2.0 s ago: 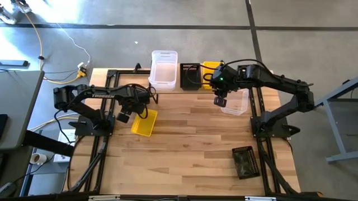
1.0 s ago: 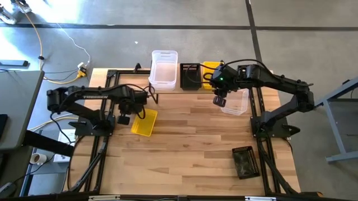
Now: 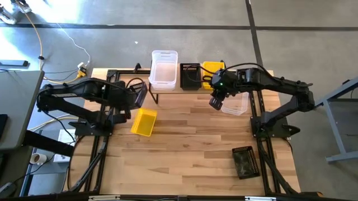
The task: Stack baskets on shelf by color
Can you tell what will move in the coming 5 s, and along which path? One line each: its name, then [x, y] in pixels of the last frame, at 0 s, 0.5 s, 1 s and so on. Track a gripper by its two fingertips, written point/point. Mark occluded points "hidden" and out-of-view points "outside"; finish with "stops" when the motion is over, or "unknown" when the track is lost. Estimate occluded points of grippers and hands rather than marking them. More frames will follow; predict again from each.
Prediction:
black perforated basket: [135, 96] [143, 107] [155, 115] [165, 117] [169, 122] stops
robot's left gripper: [128, 105]/[128, 105] [131, 118]/[131, 118] [146, 125]/[146, 125] [158, 127]/[158, 127] [164, 132]/[164, 132] [165, 133]/[165, 133] [167, 131]/[167, 131] [168, 132]/[168, 133] [170, 133]/[170, 135] [167, 134]/[168, 135] [157, 125]/[157, 126]
robot's right gripper: [211, 95]/[213, 92] [209, 99]/[211, 96] [207, 99]/[209, 96] [204, 97]/[206, 95] [204, 96]/[206, 93] [204, 96]/[206, 93] [204, 96]/[206, 93] [204, 96]/[206, 93] [204, 96]/[206, 93] [203, 100]/[205, 98] [196, 104]/[198, 102]

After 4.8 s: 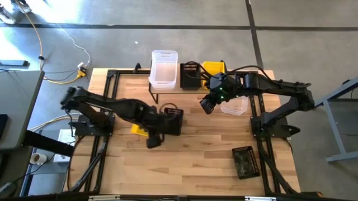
black perforated basket: [172, 121] [172, 121] [172, 121] [172, 121] [172, 121] [174, 127] [175, 129] [184, 112] [197, 74] [200, 54] [195, 66]
robot's left gripper: [160, 132]/[161, 133] [151, 110]/[152, 112] [145, 99]/[145, 100] [145, 97]/[145, 99] [145, 97]/[145, 99] [145, 97]/[145, 99] [145, 97]/[145, 99] [145, 97]/[145, 99] [145, 97]/[145, 98] [145, 95]/[145, 97] [144, 92]/[145, 94]
robot's right gripper: [200, 103]/[202, 100] [188, 107]/[192, 105] [182, 118]/[188, 117] [178, 122]/[183, 122] [179, 125]/[184, 125] [182, 127]/[182, 127] [183, 131]/[183, 131] [192, 115]/[192, 115] [207, 75]/[207, 75] [206, 58]/[206, 58] [201, 73]/[201, 73]

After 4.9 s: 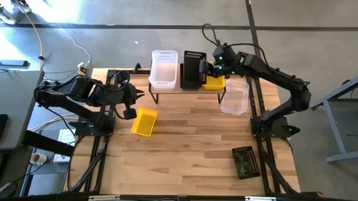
black perforated basket: [195, 68] [196, 60] [193, 65] [190, 72] [190, 73] stops
robot's left gripper: [144, 92]/[145, 94] [144, 92]/[145, 94] [144, 92]/[145, 94] [145, 93]/[145, 95] [144, 94]/[145, 96] [143, 95]/[143, 96] [143, 95]/[143, 96] [137, 106]/[137, 107] [131, 113]/[134, 118] [132, 118]/[136, 121] [130, 119]/[135, 121]
robot's right gripper: [202, 72]/[202, 72] [201, 63]/[201, 63] [200, 69]/[200, 69] [198, 75]/[198, 75] [199, 75]/[199, 75] [199, 74]/[200, 74] [197, 72]/[201, 72] [197, 78]/[201, 77] [192, 93]/[196, 92] [192, 99]/[195, 97] [192, 101]/[194, 98]

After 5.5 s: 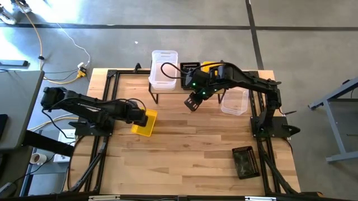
yellow perforated basket: [144, 122] [153, 122] [162, 121] [162, 121] [162, 119] [163, 117] [164, 116] [165, 115] [166, 114] [171, 116] [177, 117]
robot's left gripper: [133, 119]/[138, 120] [145, 120]/[146, 120] [155, 119]/[155, 119] [155, 119]/[155, 119] [155, 117]/[155, 117] [155, 116]/[155, 116] [155, 115]/[155, 115] [157, 113]/[157, 113] [158, 113]/[159, 113] [157, 114]/[162, 115] [157, 108]/[161, 110]
robot's right gripper: [192, 101]/[194, 98] [189, 109]/[191, 105] [181, 120]/[181, 116] [174, 133]/[172, 126] [170, 138]/[168, 132] [167, 136]/[166, 130] [167, 135]/[166, 130] [167, 130]/[167, 129] [169, 129]/[169, 129] [173, 130]/[173, 130] [178, 130]/[178, 130]

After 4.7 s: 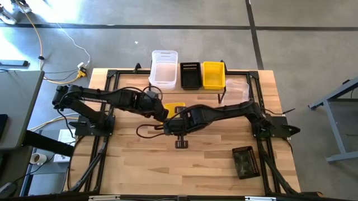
yellow perforated basket: [173, 117] [180, 118] [184, 113] [201, 89] [219, 73] [216, 72] stops
robot's left gripper: [157, 112]/[161, 114] [159, 103]/[162, 106] [157, 93]/[159, 97] [155, 89]/[158, 93] [157, 85]/[159, 88] [155, 79]/[158, 82] [155, 78]/[158, 81] [154, 77]/[158, 80] [154, 77]/[158, 81] [155, 78]/[158, 82] [157, 82]/[160, 86]
robot's right gripper: [175, 129]/[175, 129] [179, 128]/[179, 128] [183, 122]/[183, 122] [198, 101]/[198, 101] [217, 86]/[217, 86] [217, 84]/[217, 84] [217, 83]/[217, 83] [217, 83]/[217, 83] [217, 82]/[218, 79] [223, 81]/[224, 78] [229, 98]/[231, 96]

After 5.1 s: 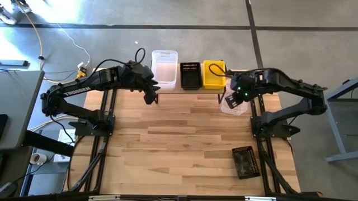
clear plastic basket: [235, 97] [235, 97] [235, 97] [235, 97] [235, 97] [239, 89] [247, 75] [242, 67] [214, 81] [193, 104] [182, 116]
robot's left gripper: [158, 83]/[160, 88] [158, 84]/[160, 88] [158, 84]/[160, 88] [158, 84]/[160, 88] [158, 84]/[160, 88] [158, 84]/[160, 88] [158, 85]/[160, 89] [160, 93]/[161, 98] [161, 106]/[162, 111] [160, 118]/[160, 124] [160, 130]/[160, 135]
robot's right gripper: [232, 99]/[235, 98] [244, 93]/[248, 92] [245, 89]/[249, 90] [245, 94]/[248, 95] [244, 100]/[246, 101] [250, 93]/[250, 93] [260, 77]/[260, 77] [256, 69]/[256, 69] [226, 81]/[226, 81] [204, 100]/[204, 100] [190, 111]/[190, 111]

